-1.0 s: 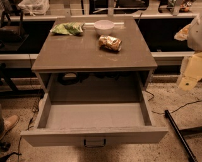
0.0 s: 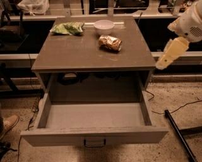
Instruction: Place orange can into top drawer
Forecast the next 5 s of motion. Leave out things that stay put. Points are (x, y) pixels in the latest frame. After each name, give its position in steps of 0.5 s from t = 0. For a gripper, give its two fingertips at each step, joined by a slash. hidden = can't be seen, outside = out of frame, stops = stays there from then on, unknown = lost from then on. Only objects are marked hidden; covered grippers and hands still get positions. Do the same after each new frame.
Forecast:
orange can: (110, 43) (110, 43) (110, 43) (110, 43) (109, 43) (108, 42) (109, 42) (118, 46) (128, 64) (128, 66) (126, 73)
robot gripper with yellow fingers: (160, 68)/(159, 61) (138, 56)/(139, 51) (124, 53)/(126, 47) (116, 52)/(118, 45) (113, 50)/(115, 44) (111, 49)/(113, 42) (111, 48)/(113, 42) (121, 53)/(123, 46) (132, 72)/(133, 65) (131, 74)/(132, 67) (129, 81)/(130, 73)

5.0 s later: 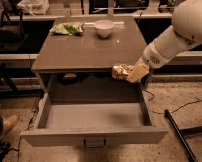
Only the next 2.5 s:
orange can: (126, 73) (122, 82) (117, 88) (113, 91) (110, 93) (107, 95)
robot gripper with yellow fingers: (129, 81)/(130, 73) (125, 89)/(126, 82) (120, 94)/(121, 88) (115, 97)/(117, 91) (112, 99)/(114, 93) (108, 101)/(110, 94)

